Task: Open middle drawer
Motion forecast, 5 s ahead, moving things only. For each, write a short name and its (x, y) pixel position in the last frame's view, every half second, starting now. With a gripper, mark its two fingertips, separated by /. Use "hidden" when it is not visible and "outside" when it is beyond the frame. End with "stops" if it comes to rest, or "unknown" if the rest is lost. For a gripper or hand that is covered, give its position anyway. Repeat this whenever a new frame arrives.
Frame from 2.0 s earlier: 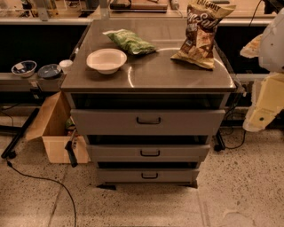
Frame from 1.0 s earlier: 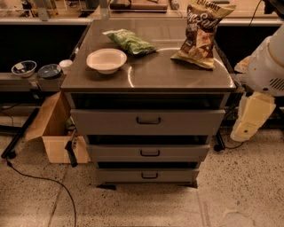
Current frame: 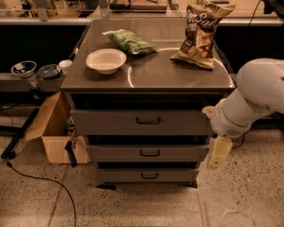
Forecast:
robot gripper: (203, 110)/(213, 166) (201, 115)/(211, 170) (200, 119)/(208, 174) (197, 125)/(203, 180) (194, 134)/(195, 186) (191, 140)/(188, 190) (187, 142)/(184, 191) (187, 146)/(183, 194) (182, 149)/(177, 195) (175, 147)/(170, 191) (171, 145)/(165, 187)

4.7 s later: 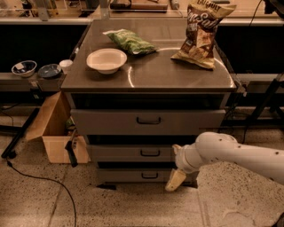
robot gripper: (174, 146)/(168, 189) (170, 144)/(163, 185) (167, 143)/(160, 183) (166, 142)/(158, 181) (162, 141)/(154, 177) (161, 141)/(154, 173) (159, 144)/(154, 167) (158, 148)/(154, 164) (158, 148)/(154, 164) (157, 150)/(154, 165) (158, 153)/(154, 168)

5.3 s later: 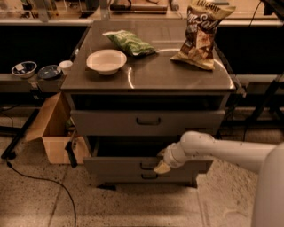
grey drawer with black handle: (148, 157) (148, 159) (148, 161) (148, 162) (148, 163) (148, 164) (148, 167) (148, 170) (148, 170) (148, 171) (148, 173)
robot gripper: (158, 155)/(155, 170) (158, 160)/(156, 172) (158, 164)/(157, 173) (158, 166)/(157, 175) (158, 168)/(157, 177) (158, 170)/(158, 180) (160, 176)/(159, 186) (160, 182)/(160, 192) (161, 182)/(160, 192) (160, 184)/(160, 194) (161, 187)/(160, 196)

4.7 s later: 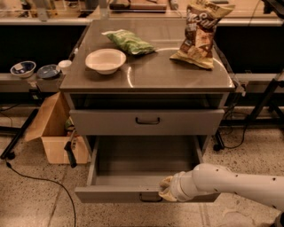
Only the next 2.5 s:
robot gripper: (160, 184)/(160, 194) (161, 188)/(160, 197) (162, 189)/(161, 198) (162, 189)/(161, 198) (162, 189)/(161, 198) (168, 178)/(161, 216)

